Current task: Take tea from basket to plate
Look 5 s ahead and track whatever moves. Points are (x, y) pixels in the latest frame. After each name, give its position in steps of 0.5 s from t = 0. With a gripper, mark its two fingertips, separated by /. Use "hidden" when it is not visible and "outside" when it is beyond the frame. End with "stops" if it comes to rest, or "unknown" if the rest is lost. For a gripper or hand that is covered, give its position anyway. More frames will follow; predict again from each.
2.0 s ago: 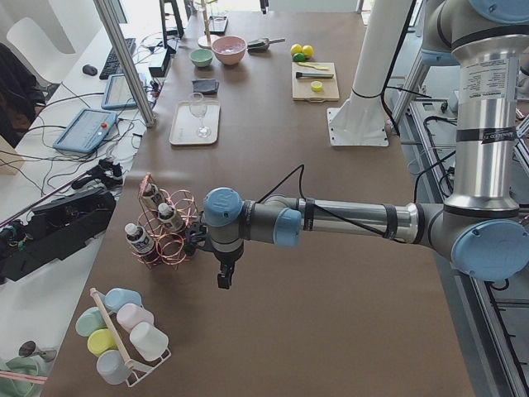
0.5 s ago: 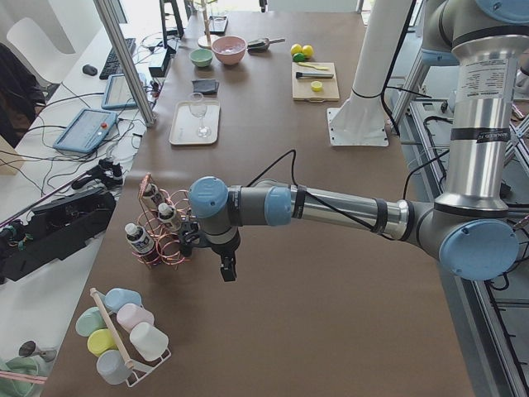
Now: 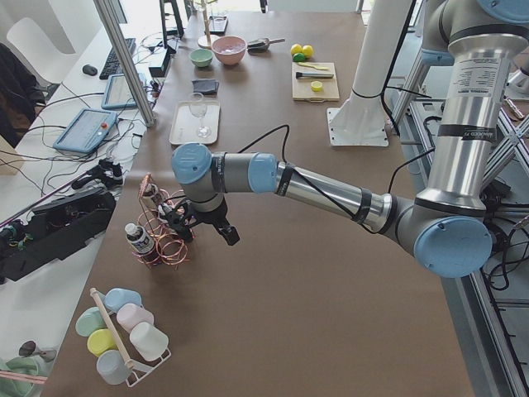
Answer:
copper wire basket: (167, 227) (167, 227) (167, 227) (167, 227) (167, 227) (167, 227) (167, 227) (171, 225) (177, 223) (187, 212) (221, 162)
tea bottle with white cap: (154, 199) (154, 199) (154, 199) (154, 199) (154, 199) (154, 199) (154, 199) (158, 198) (163, 197) (174, 187) (208, 140)
tea bottle with white cap: (142, 243) (142, 243) (142, 243) (142, 243) (142, 243) (142, 243) (142, 243) (147, 241) (152, 239) (163, 227) (202, 177)
tea bottle with white cap: (173, 221) (173, 221) (173, 221) (173, 221) (173, 221) (173, 221) (173, 221) (178, 219) (184, 216) (196, 206) (231, 157)
robot's left gripper: (231, 243)/(212, 222) (217, 226)/(191, 213) (197, 219)/(170, 210) (171, 201)/(142, 195) (155, 195)/(124, 193) (157, 195)/(127, 195) (159, 194)/(133, 193) (154, 192)/(139, 192) (158, 195)/(150, 195) (174, 172)/(167, 172) (214, 108)/(206, 108)

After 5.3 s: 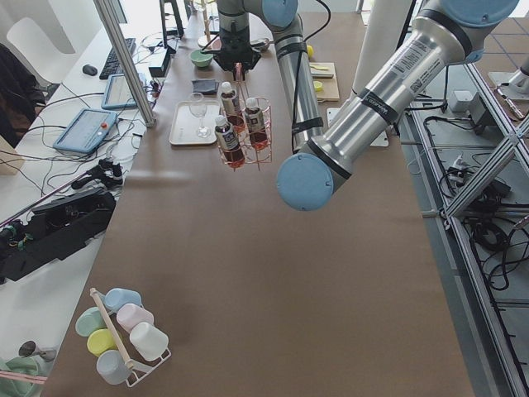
copper wire basket: (245, 128) (252, 122) (259, 117) stops
tea bottle with white cap: (231, 107) (239, 103) (246, 99) stops
tea bottle with white cap: (229, 141) (238, 134) (247, 127) (248, 127) stops
tea bottle with white cap: (255, 124) (262, 118) (267, 113) stops
robot's left gripper: (244, 80)/(237, 80) (258, 78)/(252, 78) stops
robot's right gripper: (265, 17)/(266, 9) (265, 17)/(267, 9) (265, 17)/(267, 10) (263, 17)/(264, 10) (257, 16)/(257, 10) (253, 14)/(249, 11) (250, 10)/(243, 8) (237, 21)/(230, 20) (233, 48)/(226, 46) (244, 70)/(234, 69) (246, 71)/(232, 65)

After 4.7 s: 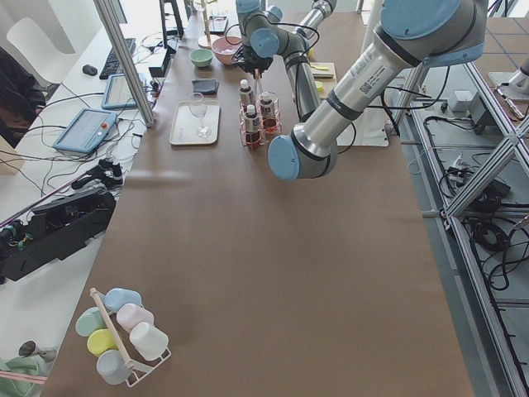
robot's right gripper: (246, 69)/(235, 68) (246, 74)/(231, 66) (248, 80)/(233, 71) (250, 84)/(235, 76) (249, 86)/(235, 78) (248, 88)/(235, 80) (248, 89)/(236, 82) (247, 89)/(238, 84) (245, 88)/(240, 86) (245, 87)/(239, 84) (244, 77)/(239, 74)

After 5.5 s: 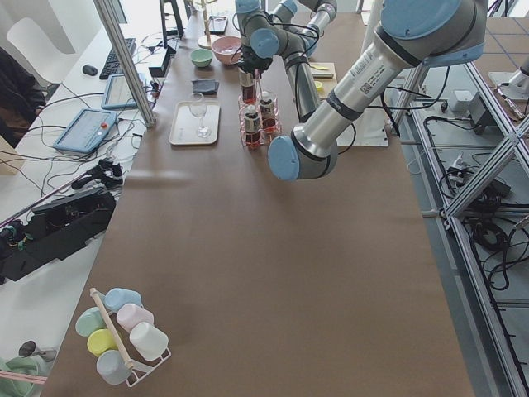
copper wire basket: (260, 117) (259, 116) (258, 115) (249, 122) (233, 133) (220, 158) (204, 194) (180, 221) (167, 232) (167, 227) (166, 222)
tea bottle with white cap: (247, 84) (238, 75) (228, 66) (214, 64) (197, 68) (188, 70) hidden (197, 85) (197, 86) (199, 89) (200, 91)
tea bottle with white cap: (252, 127) (251, 126) (251, 125) (239, 132) (221, 145) (203, 172) (183, 208) (157, 233) (145, 244) (145, 240) (145, 237)
tea bottle with white cap: (268, 112) (267, 112) (266, 111) (258, 118) (243, 131) (230, 156) (213, 191) (190, 217) (178, 228) (177, 223) (176, 219)
robot's left gripper: (260, 79)/(254, 80) (259, 79)/(254, 79) (260, 79)/(254, 80) (256, 82)/(250, 83) (233, 87)/(227, 87) (219, 120)/(212, 120) (193, 154)/(186, 153) (164, 188)/(156, 186) (157, 194)/(149, 192) (152, 198)/(145, 196) (148, 196)/(140, 195)
robot's right gripper: (245, 66)/(240, 64) (241, 57)/(235, 54) (226, 44)/(221, 41) (207, 47)/(203, 43) (184, 50)/(182, 47) (179, 53)/(178, 50) (187, 65)/(185, 62) (190, 72)/(189, 69) (189, 73)/(188, 69) (191, 75)/(189, 72) (193, 78)/(191, 73)

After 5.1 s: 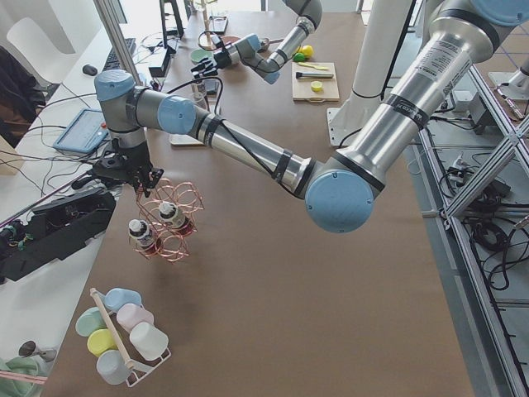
copper wire basket: (166, 221) (164, 220) (165, 224) (171, 235) (177, 246) stops
tea bottle with white cap: (145, 237) (143, 236) (142, 240) (145, 254) (148, 267) stops
tea bottle with white cap: (176, 218) (174, 217) (175, 221) (179, 233) (183, 244) stops
robot's left gripper: (148, 196)/(140, 195) (147, 196)/(140, 195) (147, 197)/(139, 195) (154, 198)/(127, 191) (157, 198)/(128, 190) (191, 206)/(164, 194) (220, 219)/(198, 203) (245, 259)/(232, 236) (266, 292)/(258, 263) (266, 308)/(263, 277) (258, 309)/(258, 278)
robot's right gripper: (194, 78)/(191, 72) (199, 76)/(194, 67) (212, 68)/(204, 60) (228, 69)/(220, 61) (244, 71)/(236, 64) (252, 62)/(248, 53) (256, 37)/(256, 29) (264, 19)/(266, 11) (267, 16)/(269, 9) stops

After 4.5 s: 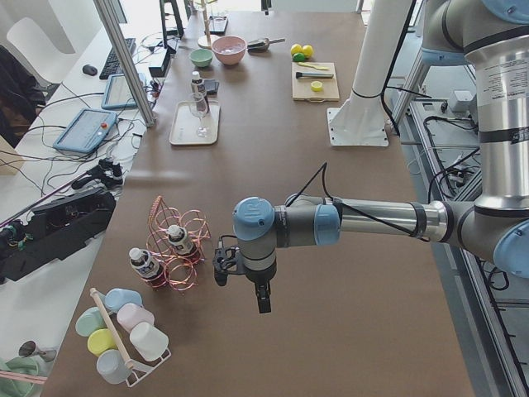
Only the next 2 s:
robot's left gripper: (265, 309)/(262, 278) (257, 308)/(257, 277) (251, 287)/(252, 256) (244, 277)/(245, 247) (243, 276)/(245, 247)

